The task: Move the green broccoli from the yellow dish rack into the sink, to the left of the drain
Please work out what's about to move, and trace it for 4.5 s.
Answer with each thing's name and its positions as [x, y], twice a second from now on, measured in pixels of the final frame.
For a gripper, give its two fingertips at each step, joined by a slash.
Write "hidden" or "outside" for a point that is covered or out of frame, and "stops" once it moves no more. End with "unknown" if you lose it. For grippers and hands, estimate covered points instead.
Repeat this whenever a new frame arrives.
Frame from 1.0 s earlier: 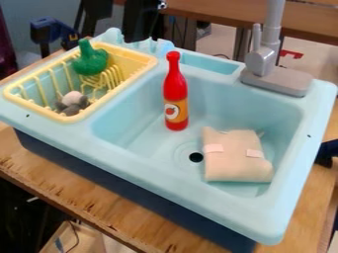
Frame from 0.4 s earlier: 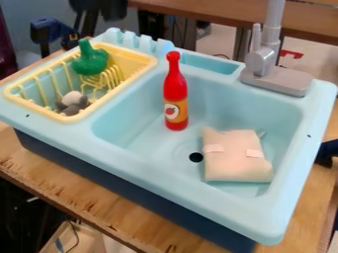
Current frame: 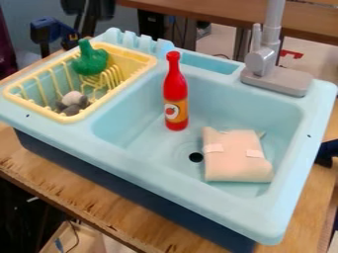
green toy broccoli: [90, 59] [90, 59] [90, 59] [91, 52] [92, 40] [94, 28] [106, 44] [128, 88] [144, 112] [156, 128]
black robot gripper: [70, 14]/[105, 20] [69, 28]/[100, 33] [68, 43]/[95, 46] [69, 40]/[92, 42] [72, 26]/[91, 29] [74, 12]/[90, 15] [85, 25]/[102, 29] [109, 65]/[126, 72] [128, 91]/[143, 99] [141, 109]/[156, 116]

